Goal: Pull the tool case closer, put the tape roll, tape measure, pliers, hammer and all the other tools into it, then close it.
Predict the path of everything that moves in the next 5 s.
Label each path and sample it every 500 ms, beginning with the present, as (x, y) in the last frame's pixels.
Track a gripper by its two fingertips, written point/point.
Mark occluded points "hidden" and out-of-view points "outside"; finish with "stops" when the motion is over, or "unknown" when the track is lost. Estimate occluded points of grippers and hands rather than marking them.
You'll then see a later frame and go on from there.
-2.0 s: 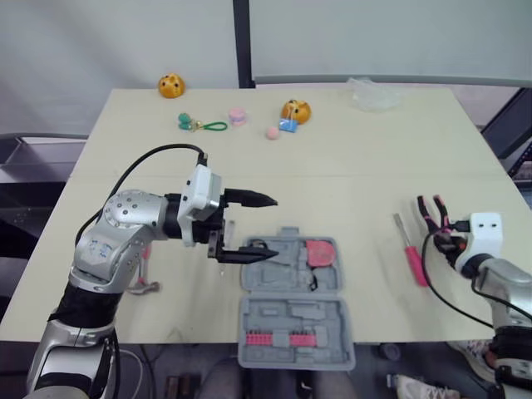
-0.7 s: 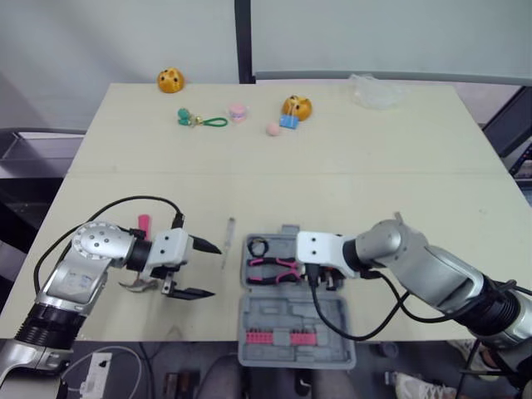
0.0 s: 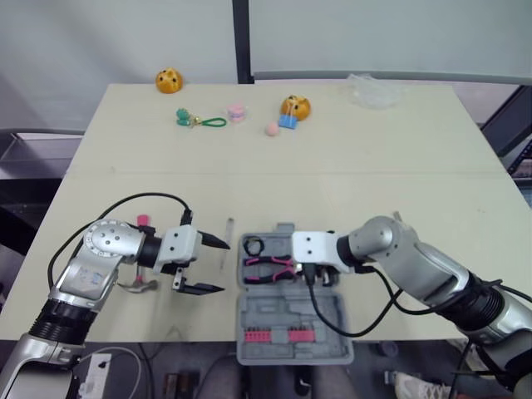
left gripper: (230, 248)/(225, 289) (231, 246)/(226, 287) (235, 241)/(230, 283) (239, 240)/(234, 282) (243, 240)/(237, 282) (226, 241)/(227, 279) (163, 247)/(182, 276) (170, 263)/(185, 298) (184, 279)/(193, 313) (222, 293)/(225, 304) (244, 294)/(244, 297)
right gripper: (295, 273)/(296, 267) (295, 273)/(296, 267) (292, 275)/(289, 243) (286, 271)/(284, 249) (279, 267)/(280, 263) (307, 272)/(310, 264) (407, 290)/(422, 258) (396, 301)/(408, 265) (382, 309)/(391, 275) (362, 304)/(365, 292) (347, 304)/(348, 302)

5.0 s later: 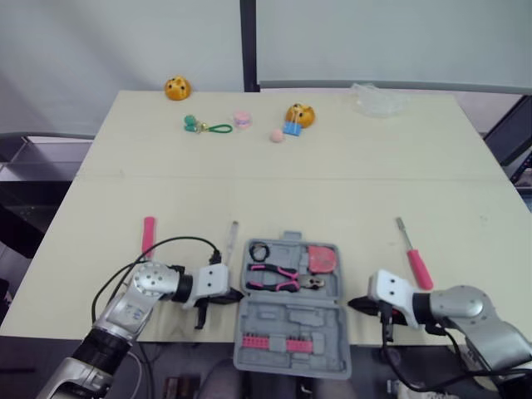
pink and black pliers: (283, 278) (285, 267) (290, 244) stops
grey tool case: (293, 306) (296, 292) (301, 266) stops
left gripper: (244, 294)/(244, 297) (253, 280)/(253, 283) (259, 259)/(259, 261) (259, 257)/(259, 260) (259, 256)/(258, 259) (227, 255)/(230, 263) (122, 259)/(141, 272) (67, 265)/(98, 271) (148, 257)/(172, 261) (229, 250)/(245, 251) (221, 250)/(230, 252)
right gripper: (347, 304)/(348, 302) (336, 287)/(337, 284) (338, 262)/(339, 259) (338, 263)/(338, 260) (337, 261)/(338, 259) (367, 261)/(373, 254) (449, 265)/(467, 247) (474, 270)/(497, 246) (400, 271)/(419, 240) (326, 272)/(341, 235) (326, 268)/(341, 232)

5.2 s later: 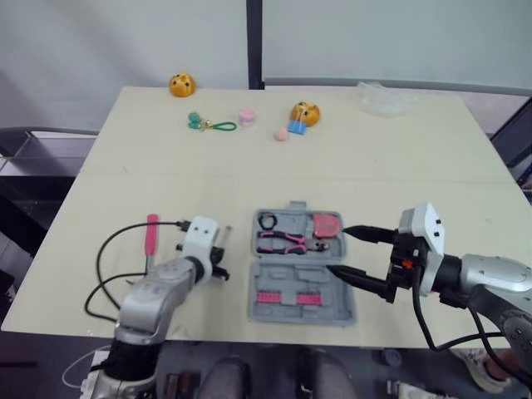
clear tester screwdriver: (220, 250) (209, 259) (206, 259) (202, 259) (203, 258) (207, 257) (203, 254) (195, 248) stops
left gripper: (219, 250)/(224, 252) (207, 261)/(214, 263) (207, 250)/(210, 264) (206, 240)/(207, 266) (201, 245)/(210, 269) (198, 259)/(215, 266) (201, 251)/(209, 254) (194, 248)/(200, 249) (197, 241)/(192, 252) (200, 234)/(184, 256) (199, 235)/(182, 256)
right gripper: (326, 267)/(342, 230) (324, 282)/(334, 240) (320, 292)/(331, 249) (317, 302)/(328, 257) (316, 299)/(329, 254) (319, 286)/(332, 243) (319, 288)/(331, 245) (320, 288)/(332, 245) (317, 295)/(329, 252) (315, 301)/(327, 258) (315, 304)/(327, 261)

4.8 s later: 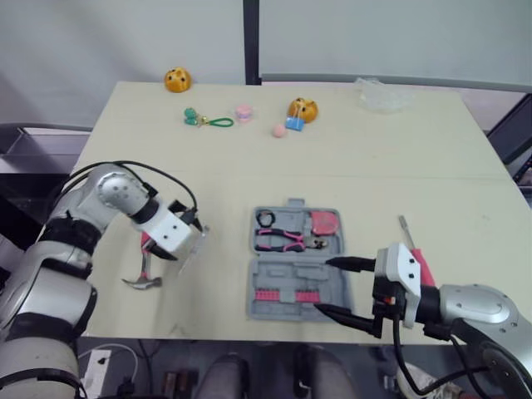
clear tester screwdriver: (194, 250) (192, 248) (191, 252) (191, 256) (198, 260) (202, 263) (208, 258) (217, 248) (225, 238) (249, 244) (275, 256)
left gripper: (202, 230)/(179, 259) (196, 243)/(186, 252) (193, 249)/(189, 253) (193, 255)/(192, 260) (190, 260)/(197, 265) (170, 261)/(193, 269) (173, 256)/(198, 265) (193, 246)/(208, 255) (212, 237)/(219, 245) (247, 242)/(249, 249) (276, 253)/(276, 260)
right gripper: (313, 305)/(325, 262) (317, 302)/(331, 260) (314, 299)/(328, 255) (310, 296)/(321, 252) (311, 295)/(320, 251) (314, 293)/(324, 250) (321, 294)/(331, 252) (331, 296)/(341, 255) (340, 298)/(352, 258) (354, 303)/(368, 264) (363, 307)/(380, 270)

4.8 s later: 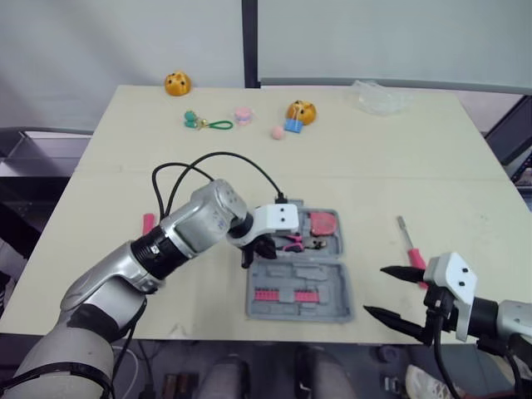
clear tester screwdriver: (271, 254) (280, 259) (288, 263) (291, 266) (292, 264) (295, 266) stops
left gripper: (274, 251)/(275, 258) (278, 256)/(278, 262) (281, 260)/(281, 267) (285, 261)/(285, 268) (286, 260)/(286, 267) (288, 261)/(288, 268) (290, 262)/(290, 268) (289, 230)/(295, 261) (284, 245)/(285, 279) (289, 264)/(289, 280) (293, 272)/(293, 275)

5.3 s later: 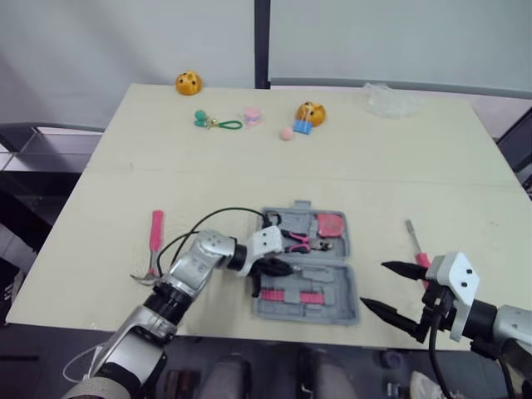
left gripper: (293, 269)/(293, 273) (300, 260)/(300, 263) (301, 264)/(301, 266) (302, 265)/(302, 267) (237, 268)/(244, 276) (155, 272)/(172, 286) (93, 275)/(118, 292) (112, 271)/(137, 280) (130, 268)/(155, 269) (142, 266)/(163, 265) (151, 264)/(163, 265)
right gripper: (359, 298)/(380, 263) (359, 296)/(380, 262) (359, 295)/(381, 261) (360, 296)/(381, 262) (396, 294)/(419, 264) (441, 292)/(466, 266) (465, 290)/(491, 264) (407, 286)/(424, 252) (348, 281)/(356, 239) (324, 280)/(330, 236) (323, 282)/(330, 239)

